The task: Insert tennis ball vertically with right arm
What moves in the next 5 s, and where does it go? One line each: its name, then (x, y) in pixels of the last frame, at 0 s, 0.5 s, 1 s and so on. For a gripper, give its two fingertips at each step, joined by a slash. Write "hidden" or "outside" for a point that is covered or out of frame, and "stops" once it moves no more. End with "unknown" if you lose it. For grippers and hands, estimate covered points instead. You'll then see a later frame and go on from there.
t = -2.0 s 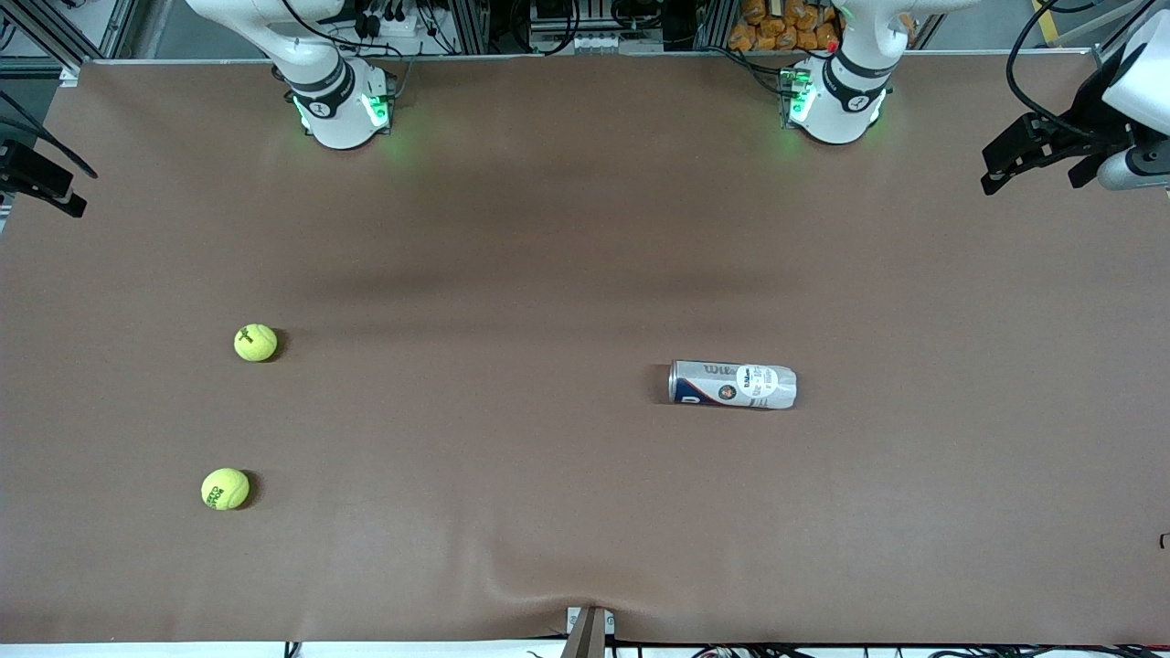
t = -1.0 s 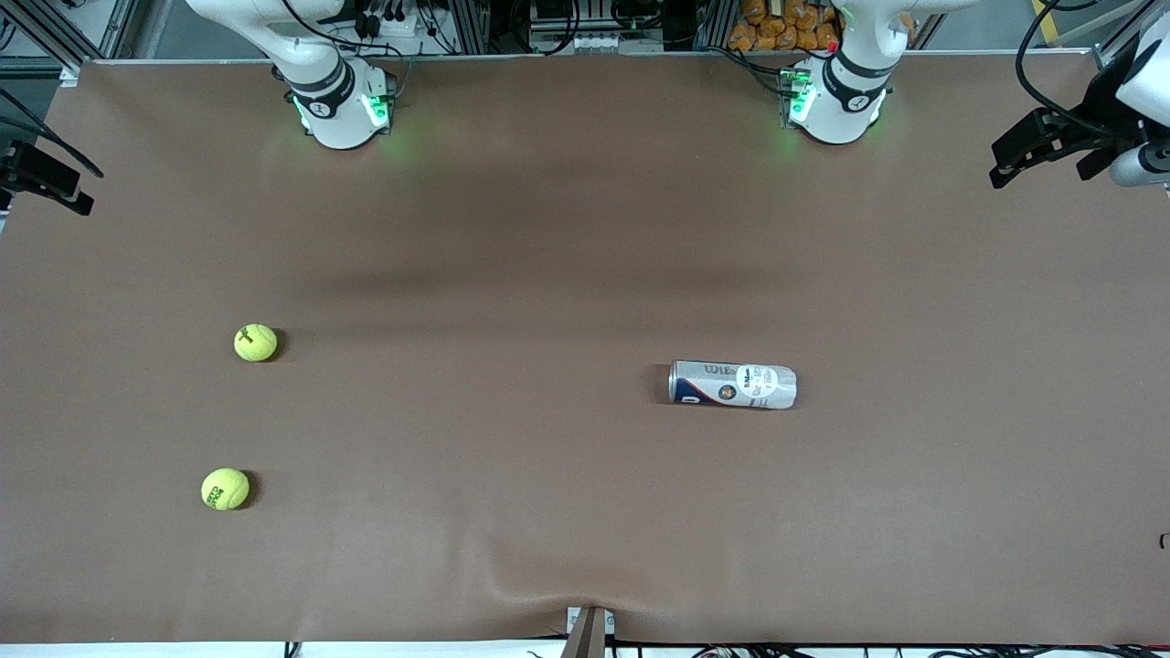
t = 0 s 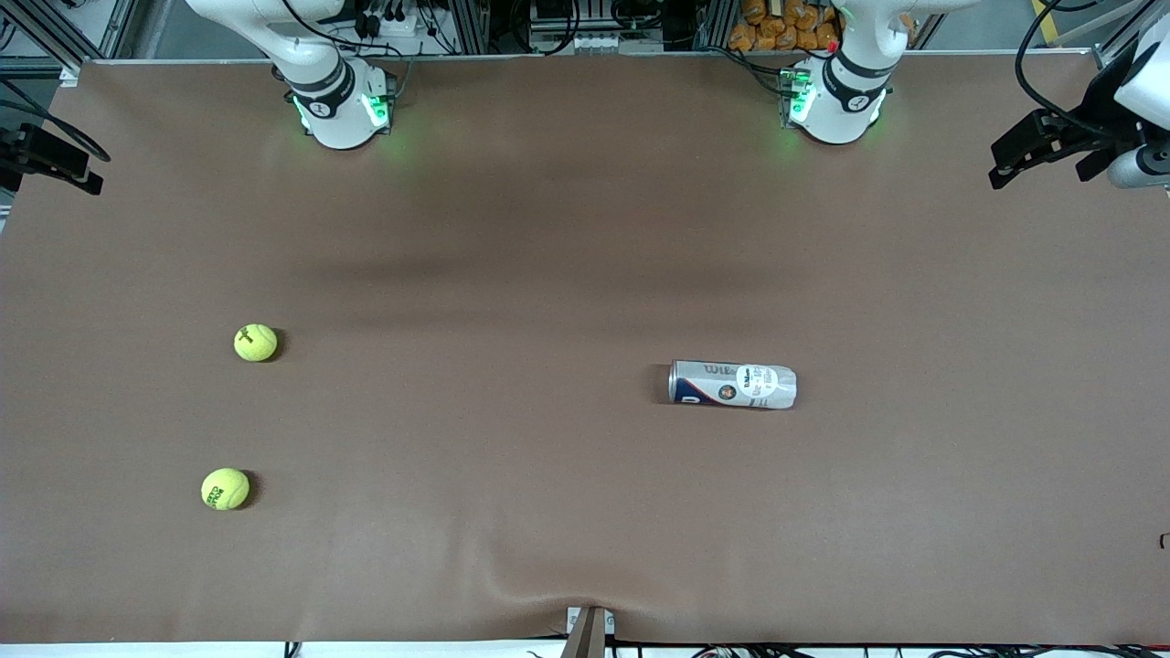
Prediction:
robot's left gripper: (994, 184)/(1074, 175) (931, 216)/(1007, 213) (842, 265)/(912, 272) (801, 284)/(866, 298) (788, 307)/(843, 337) (783, 328)/(822, 371) (775, 341)/(800, 389) (762, 359)/(774, 409) stops
robot's right gripper: (22, 184)/(98, 187) (23, 184)/(98, 187) (26, 187)/(100, 189) (31, 188)/(104, 191) (32, 190)/(106, 192) (38, 196)/(110, 198) (56, 211)/(125, 213) (49, 217)/(119, 220) (28, 223)/(102, 226) stops

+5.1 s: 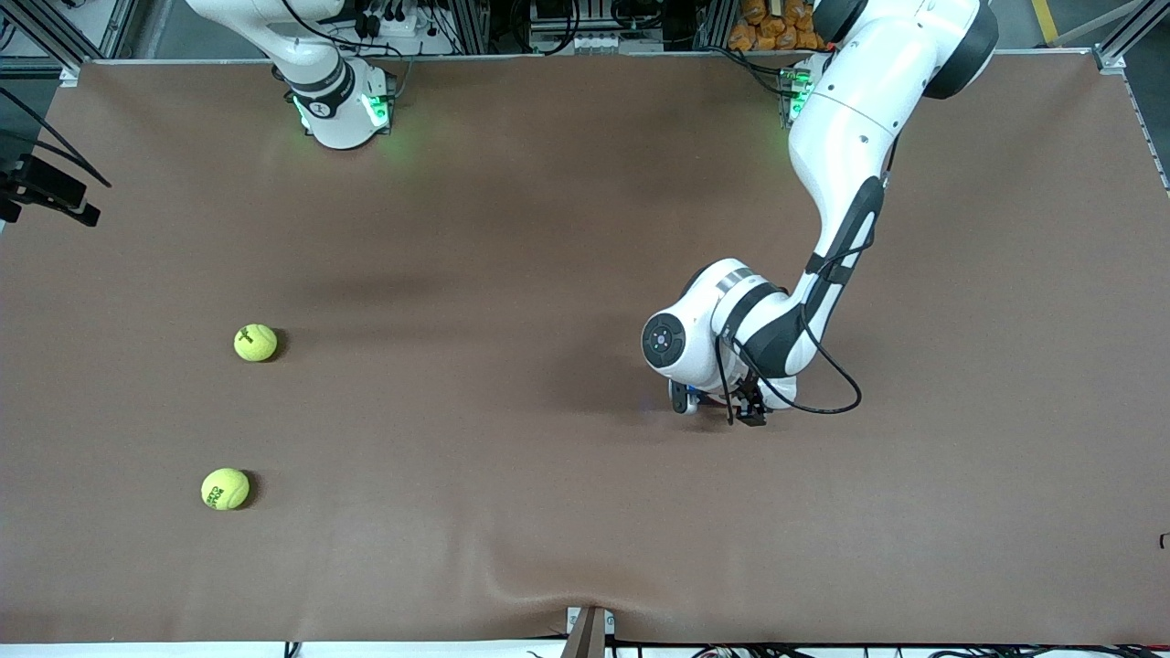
tennis ball can: (731, 384) (731, 384) (731, 384) (731, 384) (731, 385) (732, 387) (733, 390) (735, 391) (734, 392) (730, 395) (697, 399)
robot's left gripper: (761, 360)/(767, 409) (764, 363)/(769, 411) (762, 363)/(766, 411) (764, 365)/(768, 413) (766, 367)/(769, 414) (767, 368)/(770, 413) (769, 372)/(771, 412) (769, 373)/(772, 412) (770, 375)/(773, 412) (765, 377)/(768, 415) (735, 376)/(741, 414)
robot's right gripper: (21, 216)/(94, 219) (22, 219)/(96, 221) (9, 219)/(81, 223) (14, 222)/(85, 225) (29, 227)/(98, 229) (32, 229)/(101, 231) (40, 233)/(109, 235) (46, 235)/(114, 236) (46, 235)/(114, 236) (47, 235)/(115, 236) (63, 244)/(129, 245)

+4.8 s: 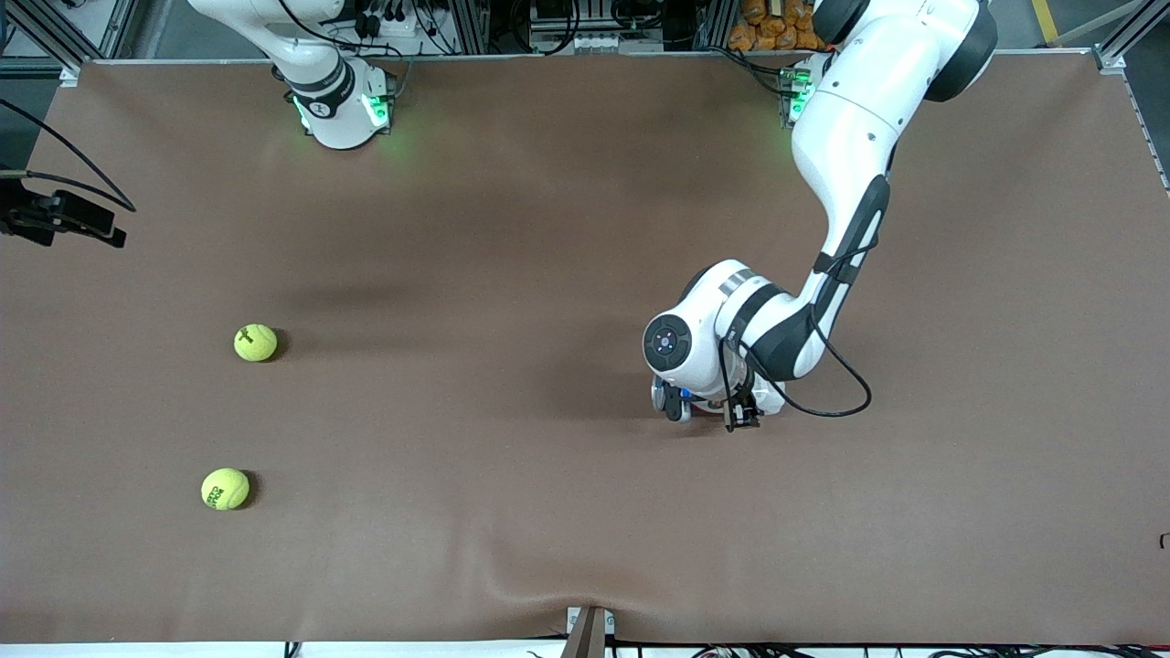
tennis ball can: (718, 395) (653, 407) (592, 422) (547, 412) (519, 400) (513, 394) (522, 394) stops
yellow tennis ball: (256, 342) (256, 342) (256, 342) (256, 342) (256, 342) (256, 342) (253, 343) (230, 348) (217, 353) (248, 358) (353, 364)
robot's left gripper: (751, 374)/(757, 412) (685, 392)/(693, 430) (618, 413)/(633, 451) (557, 409)/(575, 447) (517, 402)/(538, 437) (506, 397)/(528, 429) (514, 398)/(537, 428) stops
robot's right gripper: (55, 240)/(121, 241) (80, 252)/(143, 254) (141, 298)/(196, 300) (192, 323)/(241, 325) (219, 342)/(265, 344) (230, 343)/(275, 345) (237, 344)/(272, 346) (226, 350)/(259, 352) (191, 359)/(229, 358) (224, 362)/(262, 357) (335, 354)/(375, 357)

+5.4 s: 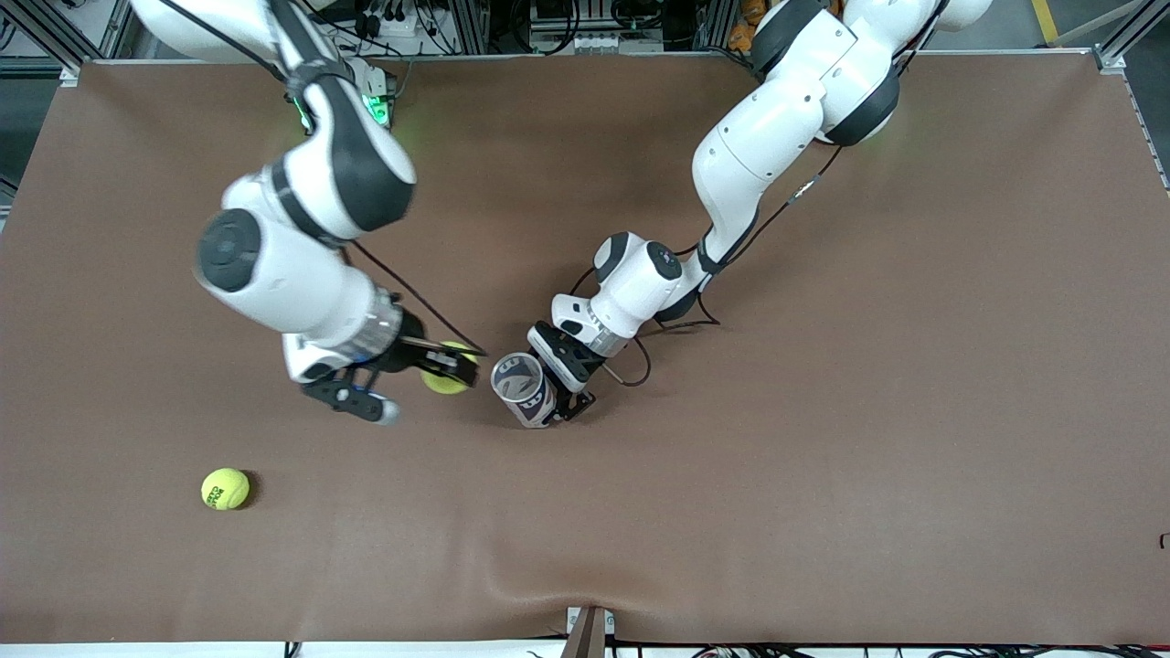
yellow tennis ball: (448, 369) (518, 371) (527, 373) (517, 376) (518, 382) (523, 389) stops
robot's right gripper: (437, 367)/(473, 379) (521, 370)/(554, 385) (503, 362)/(537, 377) (492, 363)/(530, 380) (480, 362)/(529, 385) (333, 417)/(386, 428) (236, 473)/(290, 464) (197, 509)/(250, 485) (199, 510)/(249, 481) (204, 504)/(250, 474) (216, 509)/(250, 488)

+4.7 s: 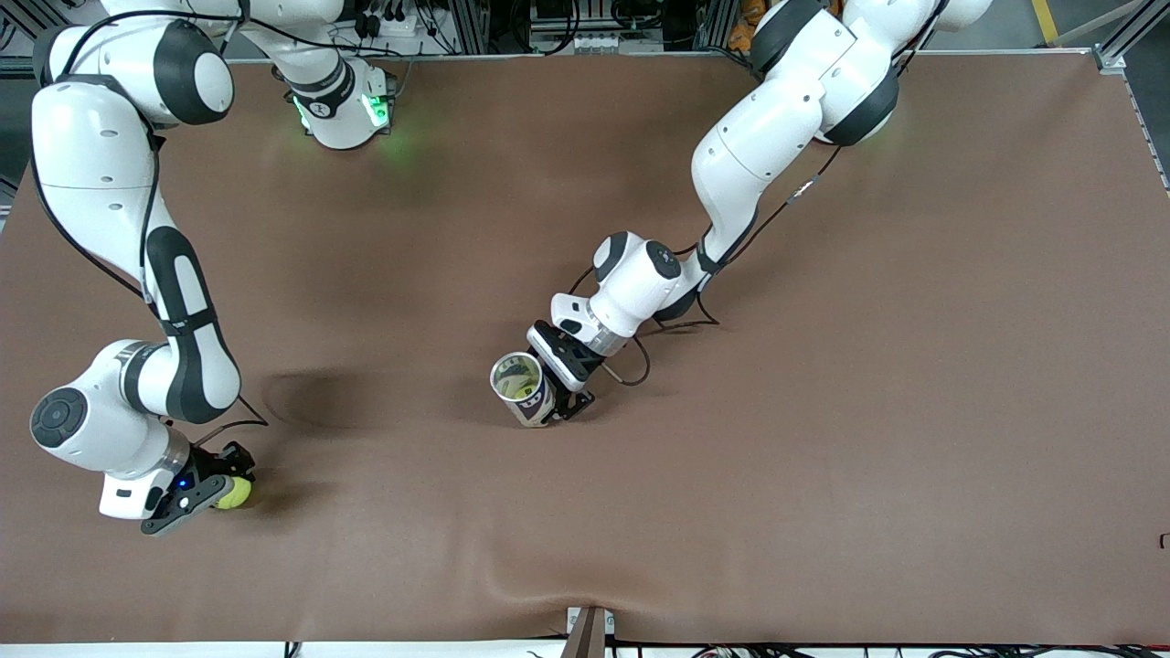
yellow tennis ball: (227, 488) (243, 499) (317, 474) (433, 404) (507, 375) (516, 379) (519, 383) (522, 386) stops
robot's right gripper: (212, 502)/(247, 479) (219, 516)/(255, 495) (304, 485)/(342, 474) (425, 400)/(464, 407) (493, 360)/(529, 374) (506, 362)/(541, 377) (495, 364)/(544, 388) (417, 403)/(471, 418) (273, 390)/(334, 394) (165, 329)/(231, 325) (80, 270)/(148, 266)

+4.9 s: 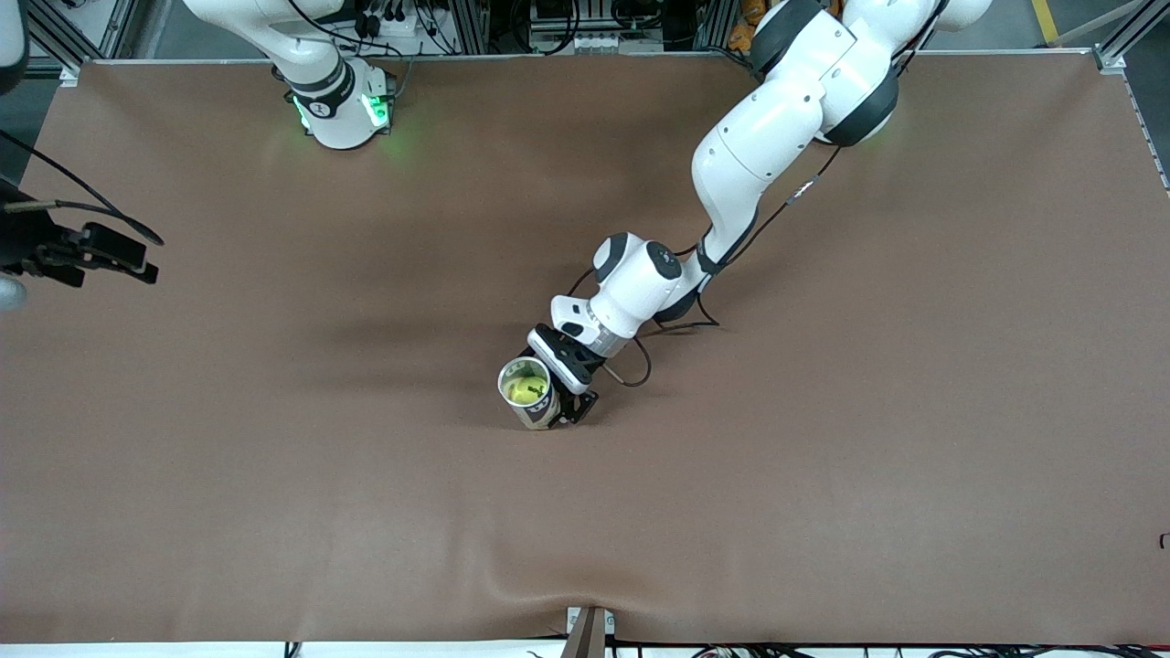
robot's left gripper: (516, 389)/(548, 426) (519, 393)/(552, 429) (520, 392)/(554, 428) (538, 385)/(573, 420) (568, 369)/(602, 403) (633, 379)/(674, 411) (704, 396)/(748, 429) (839, 382)/(881, 414) (955, 342)/(1003, 368) (1040, 313)/(1116, 333) (1097, 272)/outside
robot's right gripper: (84, 279)/(152, 276) (58, 231)/(126, 232) (52, 206)/(123, 212) (29, 210)/(105, 212) (29, 220)/(105, 222) (29, 237)/(106, 235) (30, 237)/(106, 235) (30, 236)/(106, 235) (28, 236)/(104, 235) (24, 235)/(101, 235) (14, 231)/(93, 230)

